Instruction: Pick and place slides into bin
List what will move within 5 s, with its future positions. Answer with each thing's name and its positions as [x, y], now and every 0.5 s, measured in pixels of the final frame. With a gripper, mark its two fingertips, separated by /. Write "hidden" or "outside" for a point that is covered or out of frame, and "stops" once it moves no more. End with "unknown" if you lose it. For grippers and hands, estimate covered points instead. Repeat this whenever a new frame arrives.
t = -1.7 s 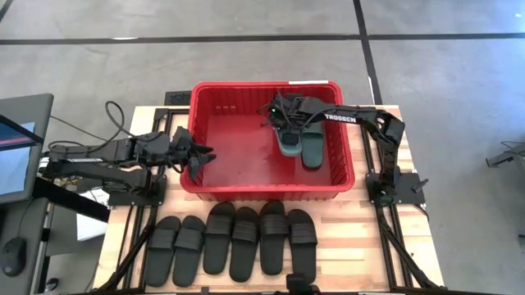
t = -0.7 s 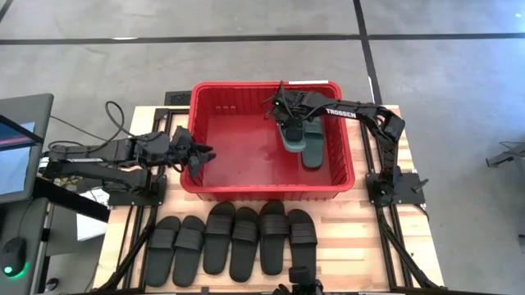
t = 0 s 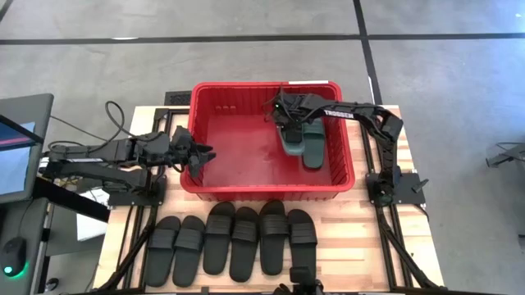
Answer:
green slide sandal: [290, 129] [290, 135] [288, 137] stops
robot's left gripper: [214, 149]/[218, 154] [214, 149]/[217, 155] [214, 149]/[217, 155] [214, 149]/[218, 155] [214, 149]/[217, 155] [214, 150]/[217, 155] [214, 151]/[218, 157] [215, 154]/[218, 161] [216, 165]/[217, 172] [212, 183]/[210, 190] [200, 210]/[197, 217]
robot's right gripper: [289, 120]/[289, 120] [289, 125]/[289, 122] [287, 127]/[287, 118] [290, 127]/[290, 116] [289, 130]/[289, 118] [292, 131]/[292, 119] [294, 133]/[295, 121] [294, 145]/[293, 134] [286, 172]/[284, 158] [293, 202]/[292, 184] [299, 214]/[303, 195]

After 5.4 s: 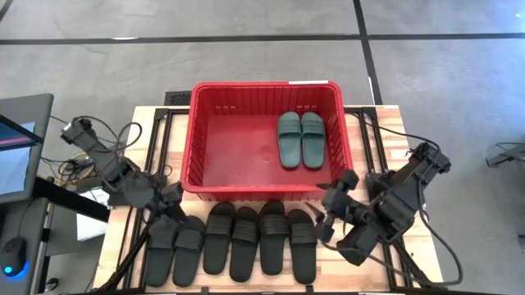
black slide sandal: [162, 251] [162, 251] [162, 251] [162, 251] [162, 249] [161, 249] [158, 250] [160, 252] [182, 239] [209, 208] [213, 174]
robot's left gripper: [189, 224]/[187, 232] [181, 245]/[181, 254] [166, 249]/[167, 260] [160, 245]/[161, 256] [157, 235]/[159, 245] [160, 235]/[161, 236] [154, 230]/[154, 231] [156, 234]/[156, 234] [185, 228]/[185, 228] [212, 170]/[212, 170] [212, 118]/[212, 118]
robot's right gripper: [305, 202]/[313, 185] [309, 180]/[320, 165] [311, 160]/[324, 145] [312, 158]/[325, 143] [312, 158]/[325, 143] [312, 158]/[325, 143] [312, 158]/[325, 143] [312, 161]/[325, 146] [313, 164]/[324, 148] [317, 158]/[329, 142] [322, 147]/[333, 134]

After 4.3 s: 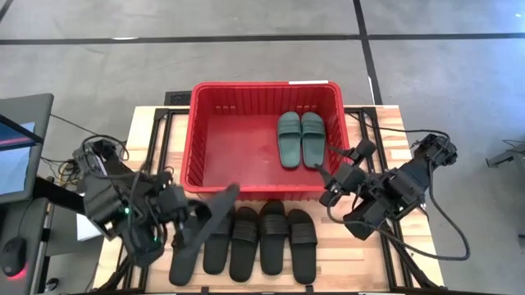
black slide sandal: [207, 221] [211, 188] [216, 154] [220, 127] [222, 130] [220, 134] [220, 136] [220, 137] stops
robot's left gripper: [204, 201]/[204, 201] [215, 131]/[215, 131] [217, 113]/[217, 113] [220, 117]/[220, 117] [222, 122]/[222, 122] [220, 124]/[220, 124] [219, 124]/[220, 126] [220, 124]/[221, 132] [220, 126]/[220, 135] [218, 129]/[219, 138] [224, 120]/[224, 130]
robot's right gripper: [315, 162]/[326, 146] [321, 152]/[332, 137] [320, 137]/[331, 125] [320, 129]/[331, 119] [320, 123]/[331, 115] [318, 126]/[329, 117] [319, 126]/[329, 117] [319, 126]/[329, 118] [317, 130]/[328, 121] stops

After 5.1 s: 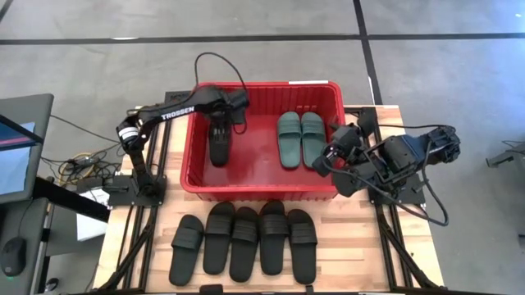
black slide sandal: [186, 250] [186, 250] [186, 250] [186, 250] [186, 250] [186, 250] [186, 250] [186, 250] [187, 259] [190, 266] [208, 252]
robot's left gripper: [223, 122]/[223, 131] [232, 119]/[232, 130] [212, 143]/[213, 156] [201, 193]/[204, 206] [189, 232]/[191, 243] [183, 245]/[184, 255] [180, 242]/[181, 251] [182, 239]/[183, 245] [182, 242]/[182, 242] [182, 254]/[182, 254] [205, 236]/[205, 236]
robot's right gripper: [317, 134]/[327, 124] [315, 140]/[325, 130] [317, 153]/[325, 142] [321, 167]/[328, 155] [325, 176]/[330, 163] [326, 180]/[332, 167] stops

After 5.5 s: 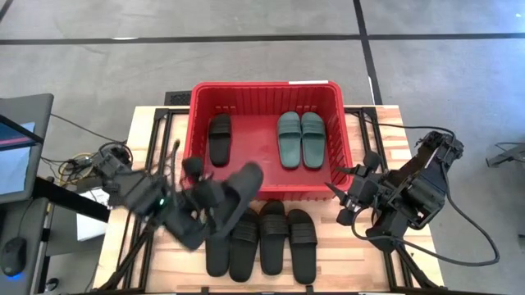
black slide sandal: [235, 199] [235, 138] [240, 120] [241, 124] [242, 129] [243, 132] [243, 133] [240, 135] stops
robot's left gripper: [230, 181]/[230, 182] [231, 121]/[231, 121] [239, 106]/[239, 106] [238, 116]/[238, 116] [240, 120]/[240, 120] [241, 127]/[241, 127] [238, 124]/[238, 124] [237, 128]/[237, 128] [236, 128]/[236, 128] [236, 129]/[237, 131] [237, 123]/[238, 131]
robot's right gripper: [325, 181]/[331, 168] [324, 179]/[330, 167] [319, 160]/[327, 149] [317, 148]/[326, 138] [317, 141]/[327, 131] stops

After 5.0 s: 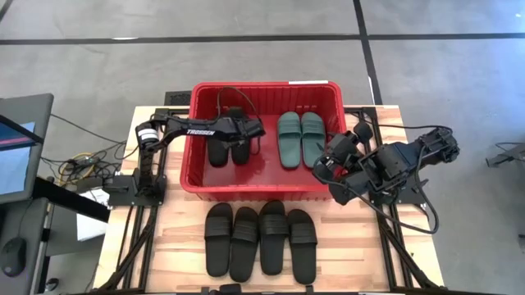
robot's left gripper: [237, 123]/[238, 131] [236, 117]/[237, 126] [240, 118]/[240, 128] [240, 126]/[241, 136] [247, 125]/[247, 136] [249, 130]/[250, 141] [256, 145]/[255, 157] [256, 174]/[254, 189] [248, 189]/[249, 205] [216, 189]/[220, 204] [208, 199]/[212, 216]
robot's right gripper: [318, 142]/[327, 133] [318, 142]/[327, 133] [317, 143]/[327, 133] [317, 144]/[326, 134] [317, 145]/[326, 135] [319, 168]/[325, 157] [329, 197]/[334, 184] [336, 211]/[339, 197] [326, 246]/[327, 233] [310, 258]/[310, 245] [306, 248]/[307, 237]

